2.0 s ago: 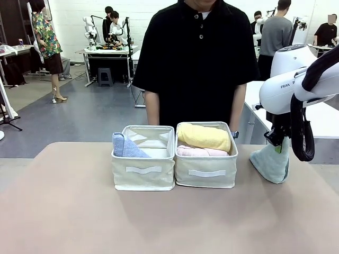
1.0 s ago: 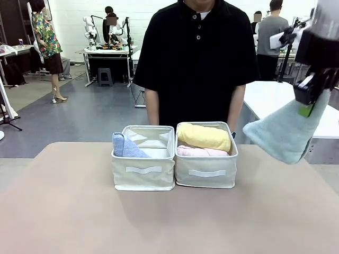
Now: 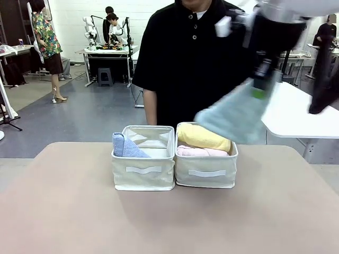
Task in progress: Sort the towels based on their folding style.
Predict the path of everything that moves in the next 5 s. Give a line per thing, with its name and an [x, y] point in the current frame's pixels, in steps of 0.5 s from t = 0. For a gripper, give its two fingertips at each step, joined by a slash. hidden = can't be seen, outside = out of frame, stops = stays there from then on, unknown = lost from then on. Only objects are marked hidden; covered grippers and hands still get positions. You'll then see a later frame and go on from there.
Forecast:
mint green towel: [239, 114] [165, 89] [147, 101] [147, 103] [150, 111] [151, 123] [152, 133] [152, 140] [152, 144] stops
robot's right gripper: [258, 91]/[255, 95] [177, 68]/[176, 72] [167, 80]/[166, 84] [166, 82]/[165, 86] [165, 95]/[164, 99] [166, 101]/[165, 104] [163, 114]/[163, 117] [161, 124]/[161, 127] [160, 128]/[160, 131] [158, 128]/[159, 132] [157, 134]/[159, 138]

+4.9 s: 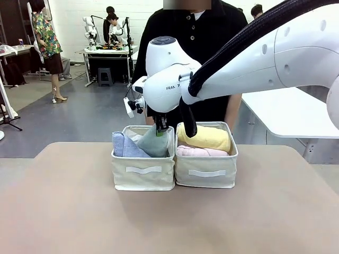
robot's right gripper: [157, 132]/[159, 135] [158, 139]/[160, 142] [159, 145]/[160, 148] [157, 143]/[161, 151] [156, 139]/[162, 153] [156, 138]/[162, 152] [165, 110]/[167, 126] [223, 108]/[222, 125] [251, 114]/[247, 133] [247, 112]/[243, 132] [255, 110]/[257, 125]

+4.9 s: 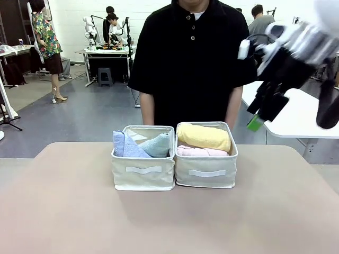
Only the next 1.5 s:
robot's right gripper: [250, 114]/[248, 131] [313, 75]/[333, 87] outside outside

